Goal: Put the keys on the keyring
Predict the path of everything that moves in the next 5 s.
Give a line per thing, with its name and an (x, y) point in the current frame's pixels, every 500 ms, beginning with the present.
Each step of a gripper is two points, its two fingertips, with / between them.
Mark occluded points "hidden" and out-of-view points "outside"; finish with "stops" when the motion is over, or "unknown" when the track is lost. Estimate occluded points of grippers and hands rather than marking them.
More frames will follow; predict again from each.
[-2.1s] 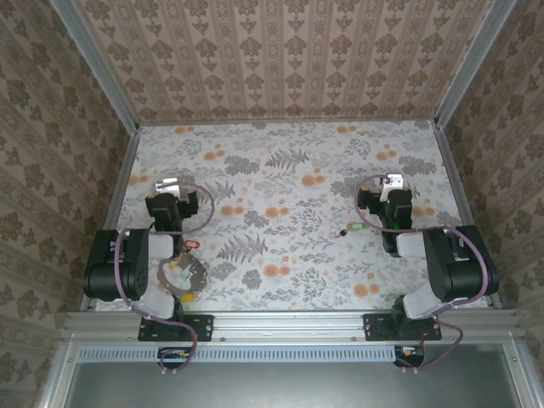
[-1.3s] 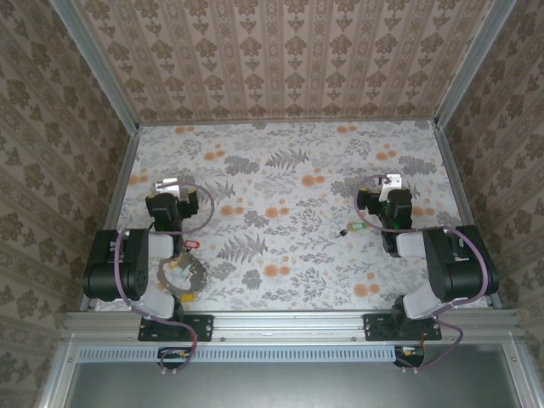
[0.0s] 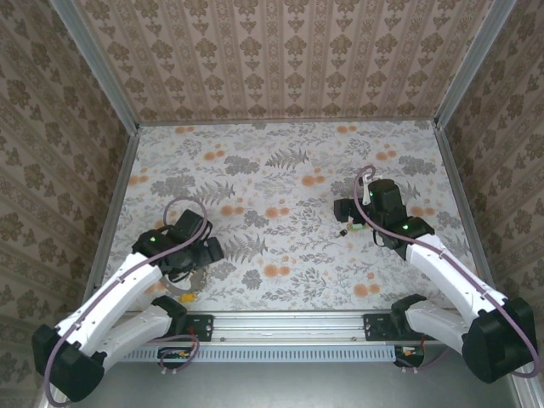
large metal keyring with tags: (183, 274) (192, 270) (201, 266) (210, 263) (218, 260) (224, 258) (224, 258) (224, 258) (224, 258) (233, 255) (248, 248)
robot's left gripper: (184, 266)/(214, 253) (202, 270)/(231, 258) (214, 264)/(242, 254) (253, 233)/(280, 225) (213, 236)/(238, 226) (209, 227)/(230, 217) (208, 224)/(229, 215) (208, 225)/(229, 216) (208, 224)/(228, 215) (208, 224)/(228, 216) (223, 211)/(234, 210)
robot's right gripper: (340, 203)/(370, 200) (339, 204)/(370, 202) (337, 202)/(367, 200) (338, 205)/(368, 201) (294, 249)/(308, 242) (254, 263)/(262, 260) (252, 265)/(261, 262) (252, 263)/(259, 261) (251, 261)/(255, 260) (255, 257)/(255, 257) (272, 220)/(272, 220)

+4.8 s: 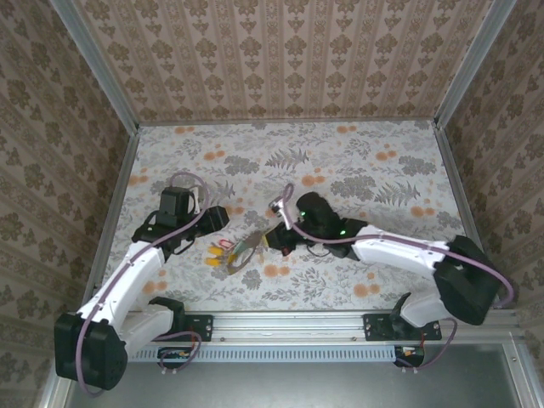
large metal keyring with tags: (242, 252) (256, 241) (269, 230) (273, 227) (277, 224) (283, 226) (290, 232) (296, 237) (297, 242) (292, 246) (287, 241)
robot's left gripper: (210, 221)/(225, 216) (246, 194)/(249, 195) (265, 200)/(268, 203) (268, 198)/(270, 201) (276, 195)/(276, 196) (278, 204)/(278, 204) (280, 212)/(280, 212) (283, 215)/(283, 215) (283, 216)/(283, 216) (284, 216)/(284, 216) (275, 202)/(276, 209)
robot's right gripper: (263, 238)/(264, 238) (270, 210)/(270, 210) (270, 197)/(270, 196) (273, 198)/(273, 198) (277, 198)/(277, 197) (286, 210)/(289, 202) (296, 220)/(299, 212) (289, 224)/(290, 215) (285, 223)/(286, 216) (284, 220)/(284, 219) (294, 216)/(294, 216)

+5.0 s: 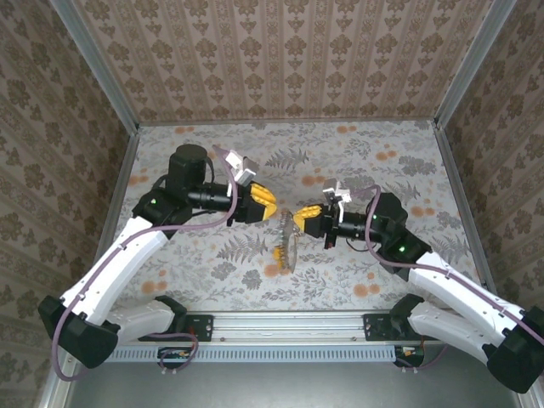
large metal keyring with tags: (287, 241) (290, 228) (293, 229) (292, 233) (285, 236) (291, 232) (282, 244) (284, 249) (290, 241) (278, 231) (280, 233)
robot's left gripper: (275, 202)/(276, 209) (285, 196)/(285, 208) (289, 197)/(288, 203) (289, 198)/(289, 201) (289, 200)/(289, 202) (289, 201)/(289, 201) (282, 219)/(282, 219) (280, 223)/(280, 223) (285, 213)/(285, 213) (274, 205)/(274, 205) (270, 204)/(270, 204)
robot's right gripper: (294, 216)/(294, 216) (292, 206)/(292, 206) (288, 203)/(288, 202) (288, 202)/(288, 201) (291, 202)/(291, 202) (290, 206)/(291, 200) (317, 209)/(328, 194) (346, 200)/(364, 203) (353, 216)/(370, 221) (341, 222)/(353, 224) (341, 217)/(351, 217)

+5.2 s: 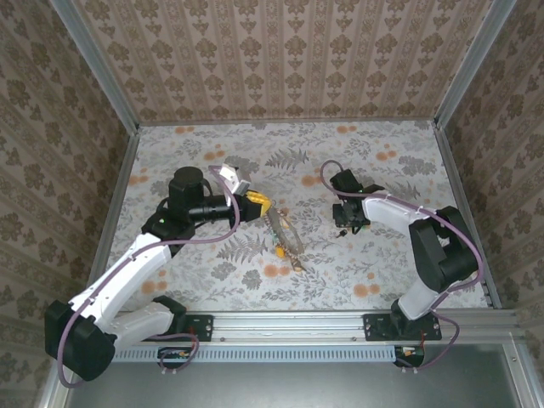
large metal keyring with tags: (286, 237) (274, 222) (278, 229) (279, 229) (275, 228) (272, 227) (269, 227) (266, 226) stops
key with green tag: (353, 228) (351, 229) (350, 229) hidden hidden (332, 243) stops
robot's left gripper: (269, 203)/(269, 203) (269, 200)/(269, 200) (269, 200)/(269, 200) (269, 200)/(269, 200) (264, 199)/(264, 199) (260, 198)/(260, 198) stops
robot's right gripper: (342, 220)/(350, 220) (342, 227)/(351, 226) (342, 228)/(346, 228) (327, 235)/(328, 234) (324, 240)/(329, 238) (322, 238)/(330, 236) (319, 237)/(325, 234) (321, 239)/(326, 237) stops

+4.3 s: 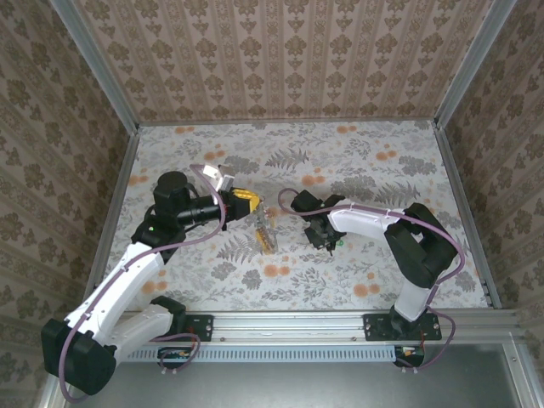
large metal keyring with tags: (265, 227) (265, 226) (264, 224) (263, 225) (264, 228) (263, 226) (263, 231) (270, 243) (271, 249) stops
key with green tag: (335, 245) (334, 245) (333, 245) (332, 245) (332, 245) hidden (297, 226) (289, 229) (280, 231) stops
robot's left gripper: (258, 199)/(258, 199) (258, 199)/(258, 199) (257, 199)/(257, 199) (256, 200)/(256, 200) (256, 200)/(256, 200) (256, 200)/(256, 200) (255, 203)/(255, 203) (266, 218)/(266, 218) (268, 224)/(268, 224) stops
robot's right gripper: (323, 240)/(328, 237) (323, 242)/(329, 239) (325, 243)/(332, 240) (327, 243)/(333, 240) (328, 243)/(333, 241) (327, 236)/(328, 236) (306, 225)/(306, 225) (291, 225)/(291, 225) (286, 226)/(286, 225) (284, 228)/(284, 227) (281, 226)/(281, 225)

